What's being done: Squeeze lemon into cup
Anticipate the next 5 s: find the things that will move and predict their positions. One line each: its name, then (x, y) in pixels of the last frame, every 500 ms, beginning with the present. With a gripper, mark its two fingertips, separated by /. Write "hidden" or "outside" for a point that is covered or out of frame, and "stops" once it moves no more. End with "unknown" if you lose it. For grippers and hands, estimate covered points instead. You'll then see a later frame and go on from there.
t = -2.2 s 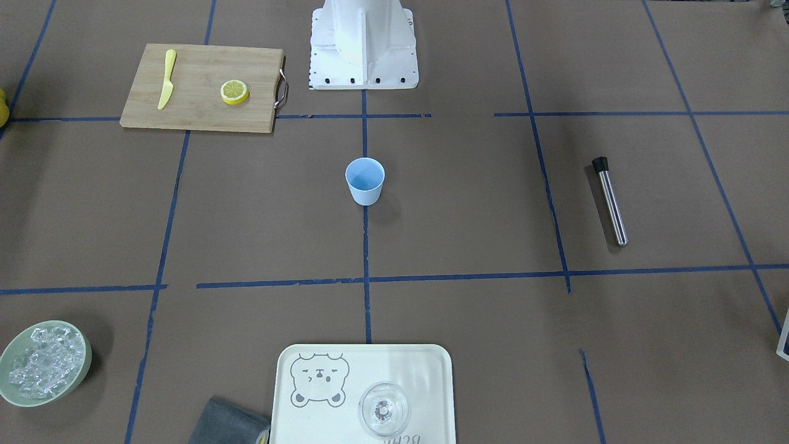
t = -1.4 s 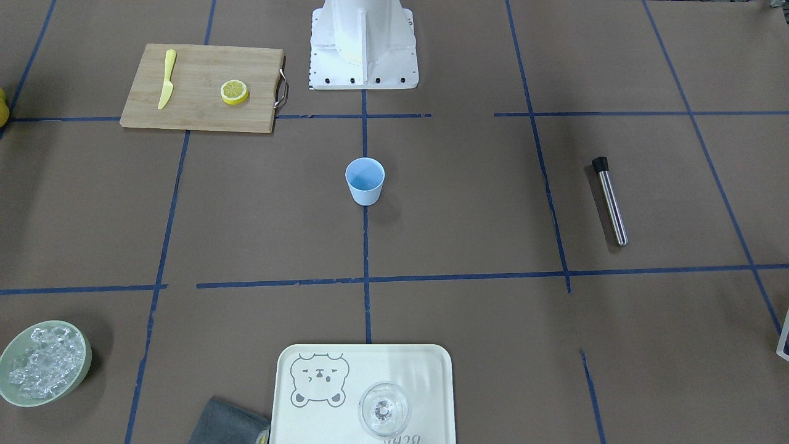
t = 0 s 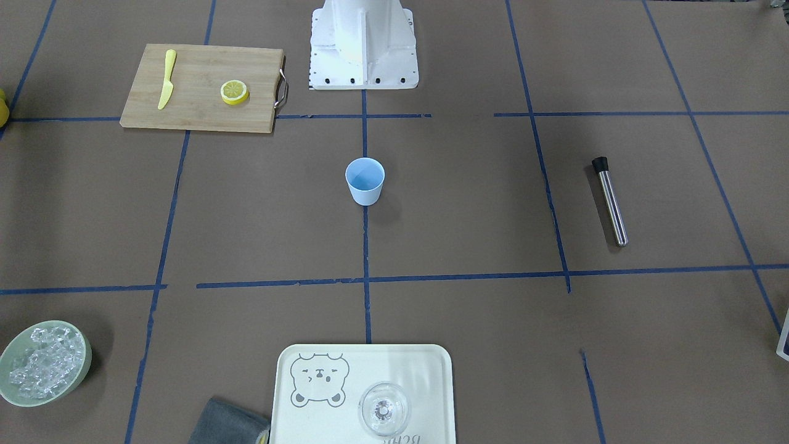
robot's left gripper: outside outside/(782, 198) (778, 218)/(725, 208) (744, 222)/(692, 214) (740, 225)/(688, 217) stops
robot's right gripper: outside (3, 200)/outside (154, 191)/(103, 192) (236, 132)/(193, 130) (255, 108)/(216, 107) (256, 102)/(218, 102) (256, 96)/(218, 96) (250, 93)/(213, 92) stops

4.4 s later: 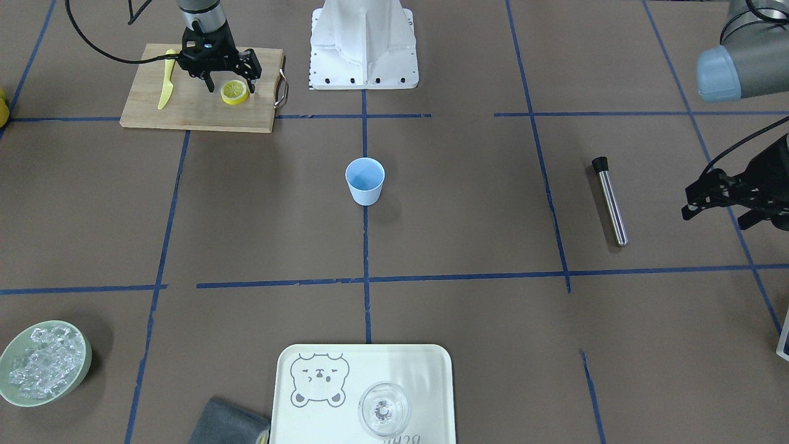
yellow lemon slice: (234, 90) (234, 90) (233, 90) (233, 90) (234, 89) (233, 87) (231, 84) (240, 86) (286, 113) (338, 143) (370, 166)
robot's right gripper: (251, 91)/(213, 90) (252, 90)/(215, 89) (250, 92)/(218, 91) (246, 93)/(221, 92) (246, 90)/(224, 90) (244, 84)/(227, 84) (242, 82)/(223, 82) (250, 85)/(231, 85) (296, 102)/(275, 102) (356, 138)/(333, 137) (387, 170)/(364, 168)

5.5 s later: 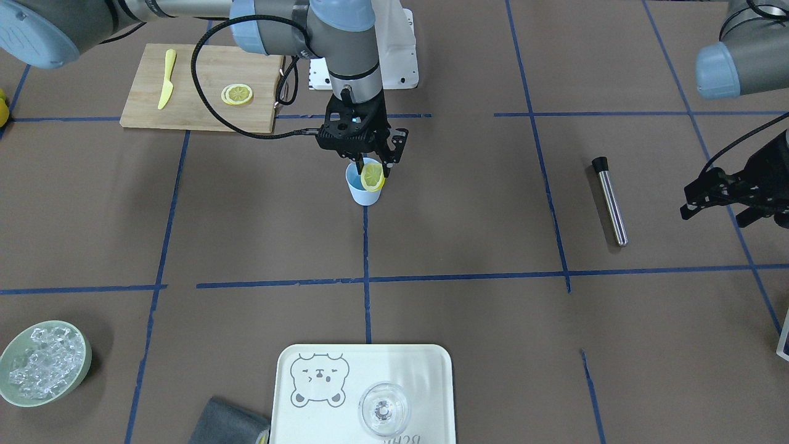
robot's left gripper: (736, 223)/(684, 215) (736, 223)/(684, 215) (736, 222)/(684, 214) (736, 222)/(684, 214) (714, 221)/(664, 212) (647, 205)/(604, 202) (638, 204)/(597, 203) (635, 210)/(595, 209) (628, 211)/(588, 210) (622, 212)/(591, 211) (619, 212)/(594, 211)
robot's right gripper: (384, 175)/(362, 173) (373, 171)/(350, 168) (373, 170)/(347, 166) (382, 167)/(341, 162) (367, 159)/(322, 153) (278, 179)/(225, 179) (149, 200)/(88, 206) (115, 200)/(53, 208) stops

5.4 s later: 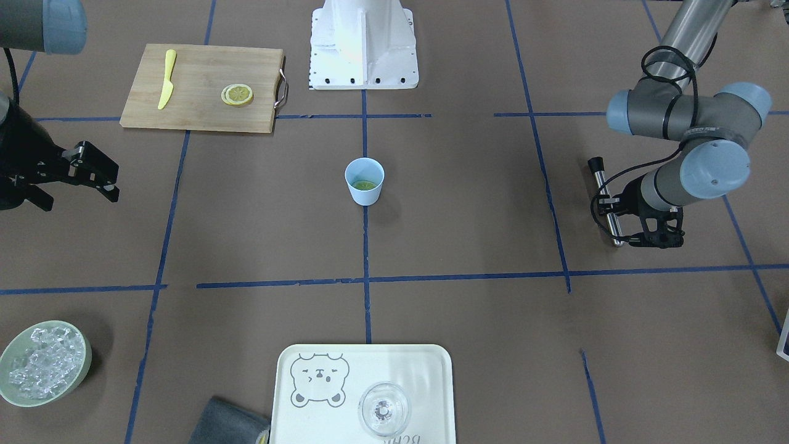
steel muddler with black tip: (607, 201) (614, 206) (621, 210) (614, 209) (568, 190) (521, 172) (483, 157) (453, 145) (424, 132) (404, 133) (388, 136)
robot's left gripper: (614, 212)/(598, 212) (618, 217)/(605, 216) (642, 226)/(627, 225) (622, 217)/(604, 214) (565, 199)/(546, 194) (529, 181)/(510, 172) (477, 167)/(458, 158) (445, 141)/(426, 133) (431, 128)/(413, 123) (423, 140)/(406, 137) (395, 137)/(379, 133)
robot's right gripper: (115, 197)/(53, 205) (110, 196)/(48, 204) (104, 196)/(43, 203) (95, 190)/(35, 197) (80, 191)/(19, 197) (3, 190)/outside outside outside outside outside outside

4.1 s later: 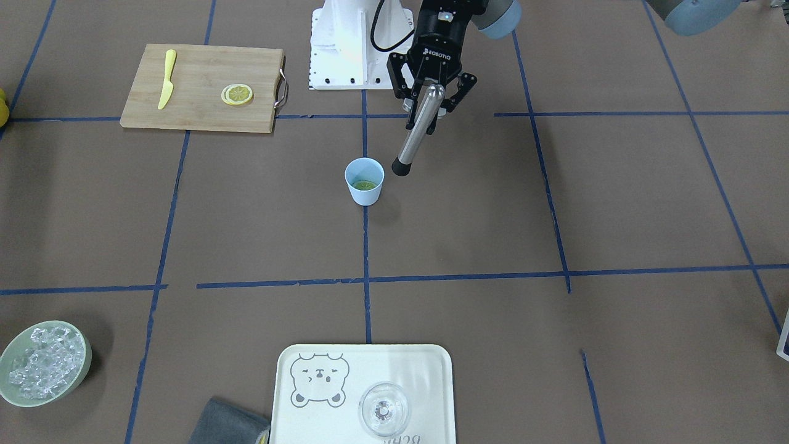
steel muddler with black tip: (417, 130) (400, 133) (384, 137) (375, 142) (371, 148) (369, 154) (367, 158) (364, 158) (360, 139) (356, 120) (391, 119)
robot's left gripper: (429, 131)/(411, 127) (418, 140)/(401, 136) (391, 138)/(375, 134) (381, 143)/(365, 140) (379, 151)/(363, 147) (374, 156)/(359, 152) (369, 158)/(355, 154) (369, 160)/(355, 156) (366, 152)/(352, 147) (361, 124)/(346, 118) (374, 111)/(359, 102)

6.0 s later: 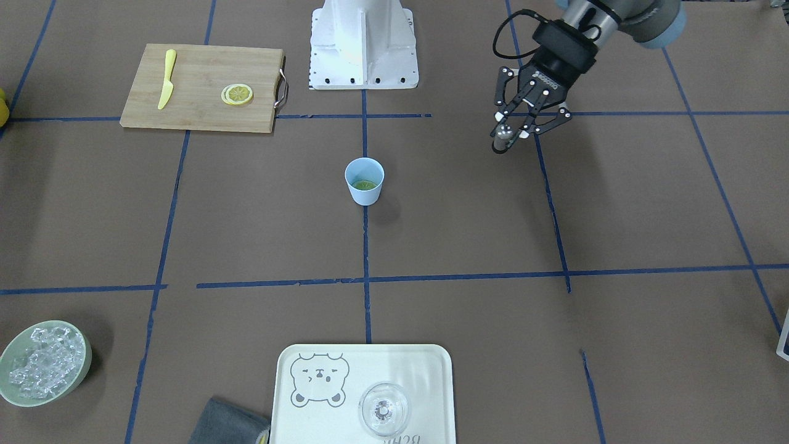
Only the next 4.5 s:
steel muddler with black tip: (502, 138) (604, 130) (622, 144) (631, 160) (640, 176) (643, 186) (645, 195) (637, 200) stops
robot's left gripper: (505, 146)/(493, 137) (612, 141)/(600, 133) (647, 151)/(634, 147) (641, 164)/(628, 164) (646, 187)/(632, 188) (651, 200)/(638, 201) (651, 206)/(638, 206) (659, 205)/(627, 206) (672, 204)/(628, 204) (784, 198)/(731, 193)

